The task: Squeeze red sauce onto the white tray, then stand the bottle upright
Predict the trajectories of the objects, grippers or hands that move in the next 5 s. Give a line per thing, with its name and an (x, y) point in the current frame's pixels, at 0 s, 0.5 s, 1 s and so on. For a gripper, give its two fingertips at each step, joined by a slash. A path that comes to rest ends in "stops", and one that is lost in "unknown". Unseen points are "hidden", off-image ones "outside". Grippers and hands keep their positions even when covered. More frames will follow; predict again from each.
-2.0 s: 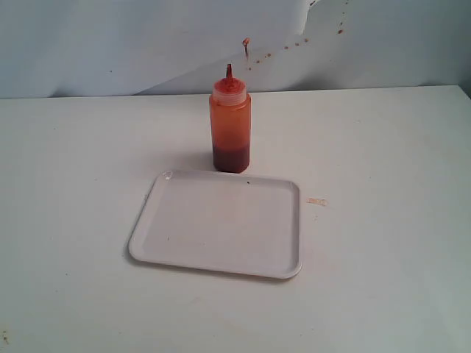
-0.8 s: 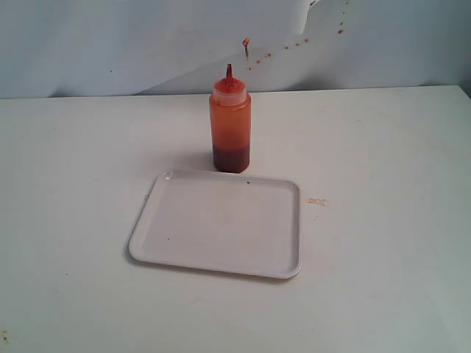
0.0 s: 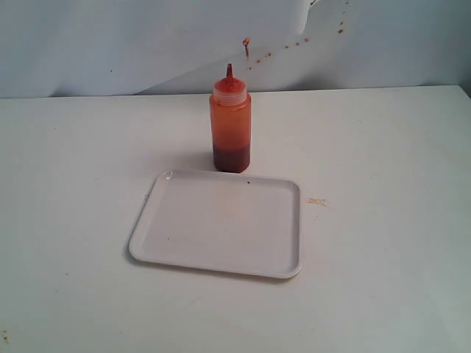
robot's left gripper: outside outside outside outside outside outside (138, 75)/(138, 75) (181, 122)/(181, 122) (181, 123)/(192, 139) (198, 123)/(218, 154) (217, 131)/(245, 159)

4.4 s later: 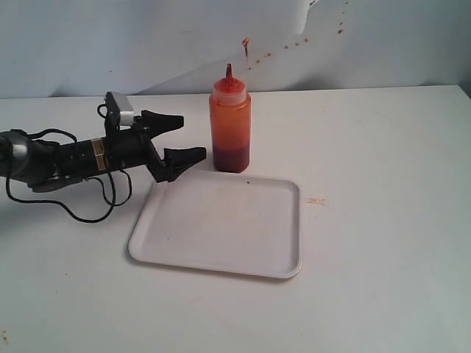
red sauce squeeze bottle: (230, 124) (230, 124) (230, 124) (230, 124) (229, 123) (229, 115) (231, 96) (160, 105) (71, 121) (71, 125) (101, 131)
robot's left gripper: (185, 120)/(206, 151) (217, 131)/(245, 160) (212, 126)/(243, 151) (228, 133)/(255, 161) (230, 133)/(258, 161) (233, 134)/(252, 154) (242, 120)/(259, 143) (158, 85)/(177, 101) (78, 136)/(110, 152) (59, 136)/(96, 153) (87, 130)/(125, 158)

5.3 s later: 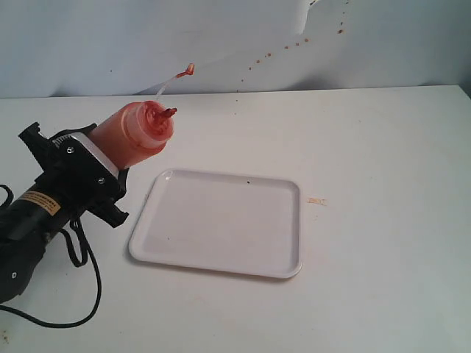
red sauce squeeze bottle: (124, 138) (124, 139) (124, 139) (125, 140) (130, 143) (136, 138) (141, 120) (146, 106) (147, 110) (155, 117) (161, 123)
robot's left gripper: (94, 129)/(128, 162) (93, 128)/(124, 162) (93, 128)/(124, 162) (93, 127)/(125, 161) (99, 125)/(129, 161) (101, 119)/(125, 157) (109, 80)/(126, 120) (116, 59)/(121, 97) (121, 60)/(120, 96) (135, 63)/(130, 97) (146, 69)/(139, 100)
robot's right gripper: outside outside outside outside outside outside (360, 42)/(360, 42) (283, 24)/(284, 24) (199, 98)/(226, 73) (171, 116)/(200, 84) (166, 127)/(194, 97)

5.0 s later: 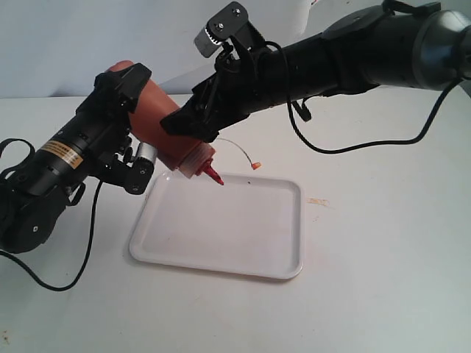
red sauce squeeze bottle: (161, 123) (170, 122) (178, 121) (182, 121) (183, 121) (183, 121) (182, 121) (182, 116) stops
robot's left gripper: (146, 69)/(139, 100) (150, 71)/(141, 102) (164, 71)/(154, 101) (163, 71)/(154, 101) (163, 70)/(154, 101) (165, 71)/(156, 101) (165, 71)/(153, 99) (164, 71)/(150, 98) (163, 71)/(150, 99) (164, 72)/(150, 100) (161, 73)/(151, 102)
robot's right gripper: (166, 127)/(194, 97) (165, 135)/(193, 107) (162, 145)/(185, 118) (162, 144)/(185, 119) (161, 144)/(185, 119) (159, 145)/(191, 111) (160, 144)/(192, 110) (162, 141)/(194, 108) (166, 141)/(191, 114) stops

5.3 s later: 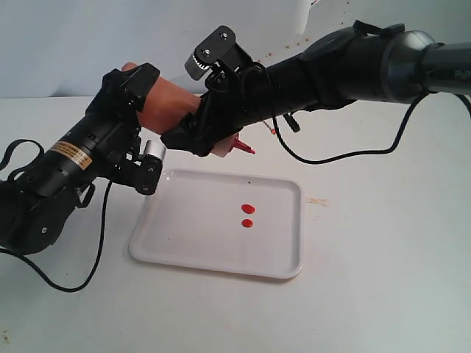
red sauce squeeze bottle: (180, 113) (172, 109) (165, 101) (162, 88) (159, 82) (155, 88) (152, 93) (150, 92) (156, 93) (173, 96) (173, 98)
robot's left gripper: (156, 70)/(149, 103) (154, 76)/(153, 112) (125, 71)/(144, 111) (121, 80)/(154, 116) (118, 78)/(156, 105) (128, 109)/(157, 124) (153, 114)/(176, 131) (153, 116)/(175, 130) (155, 115)/(177, 129) (191, 114)/(211, 133) (190, 116)/(210, 135)
robot's right gripper: (165, 142)/(194, 111) (163, 81)/(198, 46) (157, 13)/outside (168, 2)/outside (174, 19)/outside (183, 41)/(223, 7) (188, 130)/(219, 101) (154, 99)/(186, 77) (140, 105)/(168, 80) (134, 103)/(159, 79) (139, 104)/(165, 80)

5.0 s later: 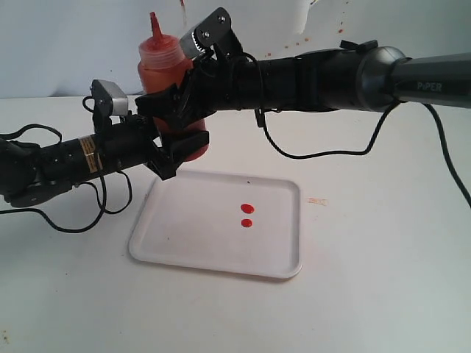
red sauce squeeze bottle: (173, 98) (211, 93) (222, 91) (249, 93) (238, 105) (236, 111) (235, 117) stops
robot's left gripper: (190, 116)/(210, 135) (184, 102)/(215, 131) (169, 124)/(204, 157) (144, 104)/(179, 126) (143, 99)/(178, 120) (143, 99)/(178, 120) (143, 99)/(178, 120) (143, 99)/(178, 120) (143, 99)/(178, 120) (152, 103)/(171, 116) (164, 91)/(164, 91)
robot's right gripper: (139, 104)/(165, 80) (176, 97)/(202, 77) (192, 94)/(218, 73) (221, 97)/(242, 79) (212, 105)/(229, 88) (212, 111)/(230, 94) (206, 111)/(231, 92) (204, 110)/(231, 91) (224, 95)/(249, 82) (281, 90)/(300, 88) (332, 148)/(333, 148)

